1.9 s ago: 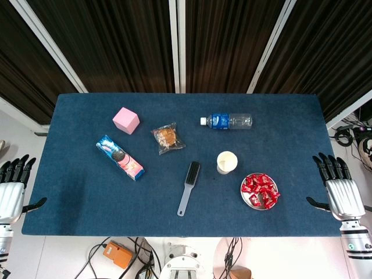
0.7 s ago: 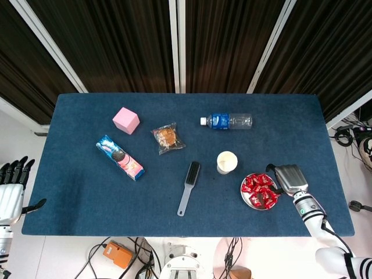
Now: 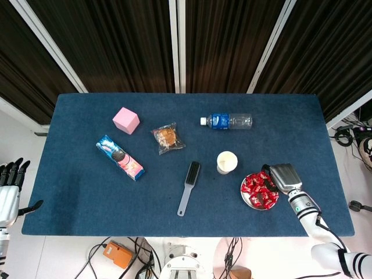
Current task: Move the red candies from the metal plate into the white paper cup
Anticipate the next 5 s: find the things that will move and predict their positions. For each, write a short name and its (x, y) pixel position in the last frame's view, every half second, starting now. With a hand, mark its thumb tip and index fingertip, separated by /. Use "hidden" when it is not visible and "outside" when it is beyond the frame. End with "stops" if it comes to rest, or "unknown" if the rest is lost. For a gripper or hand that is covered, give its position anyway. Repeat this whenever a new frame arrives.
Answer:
red wrapped candy: (264, 176) (246, 156) (224, 160) (224, 165) stops
red wrapped candy: (257, 180) (258, 180) (258, 180) (258, 180) (258, 180) (258, 180) (253, 174) (236, 163) (225, 164) stops
right robot hand: (265, 181)/(263, 171) (248, 162)/(245, 151) (228, 163)/(222, 152) (251, 177)/(245, 152) (263, 190)/(258, 170) (260, 187)/(257, 173) (254, 179)/(251, 169) (238, 167)/(234, 157) (230, 168)/(223, 152) (248, 183)/(241, 164) (254, 194)/(247, 177)

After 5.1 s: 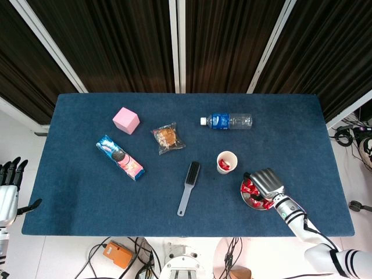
red wrapped candy: (246, 188) (246, 188) (246, 183) (234, 162) (225, 161) stops
red wrapped candy: (249, 183) (249, 185) (251, 182) (248, 174) (247, 173) (247, 173) (247, 173) (246, 170) (243, 168) (248, 162) (234, 159)
right robot hand: (252, 195)/(245, 179) (249, 195)/(244, 182) (248, 188)/(245, 177) (236, 166)/(234, 156) (232, 167)/(224, 143) (257, 182)/(253, 163) (249, 178)/(245, 163) (247, 174)/(244, 164) (246, 173)/(244, 163) (253, 167)/(252, 157) (240, 163)/(237, 152)

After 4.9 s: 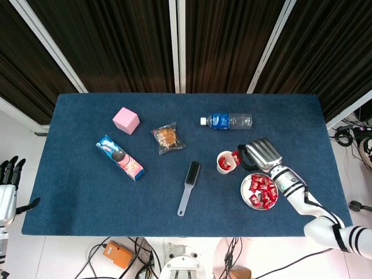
red wrapped candy: (236, 157) (228, 165) stops
red wrapped candy: (254, 187) (254, 187) (254, 187) (254, 186) (253, 184) (246, 175) (228, 161) stops
right robot hand: (242, 163)/(239, 152) (233, 165)/(227, 152) (256, 183)/(251, 166) (258, 192)/(251, 176) (255, 189)/(249, 176) (247, 179)/(246, 170) (231, 165)/(228, 155) (243, 166)/(238, 154) (256, 178)/(251, 166) (261, 185)/(258, 174) (256, 180)/(254, 171)

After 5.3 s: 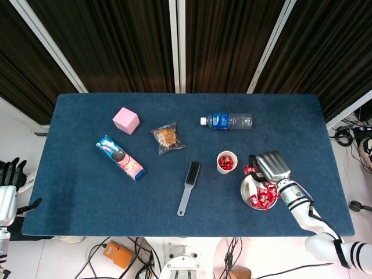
red wrapped candy: (251, 170) (228, 160) stops
red wrapped candy: (267, 184) hidden hidden (268, 181) (267, 182) (266, 183) (259, 172) (242, 163) (226, 160) stops
right robot hand: (252, 174)/(251, 164) (231, 163)/(228, 154) (244, 173)/(238, 157) (265, 185)/(261, 170) (270, 187)/(265, 174) (269, 188)/(263, 176) (260, 177)/(256, 166) (245, 167)/(241, 156) (234, 166)/(228, 153) (248, 179)/(242, 162) (261, 201)/(255, 187)

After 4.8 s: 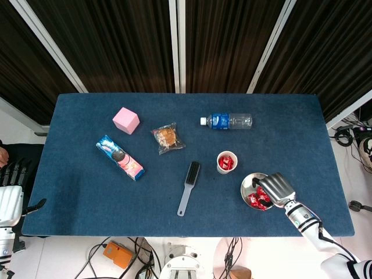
red wrapped candy: (261, 198) (261, 196) (260, 194) (259, 193) (250, 175) (232, 161) (226, 160) stops
right robot hand: (260, 201)/(254, 186) (262, 201)/(257, 188) (259, 201)/(255, 188) (258, 198)/(255, 187) (248, 179)/(246, 168) (229, 165)/(226, 155) (233, 168)/(228, 154) (257, 200)/(251, 185) (255, 203)/(249, 189) (253, 203)/(250, 192) (259, 198)/(256, 189)

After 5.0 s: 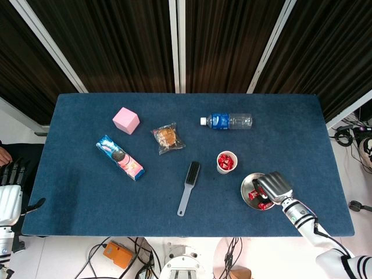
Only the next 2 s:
red wrapped candy: (254, 194) (248, 177) (233, 164) (227, 162) (227, 162)
right robot hand: (259, 198)/(256, 189) (252, 180)/(251, 172) (237, 167)/(236, 159) (235, 163)/(232, 152) (283, 170)/(285, 139)

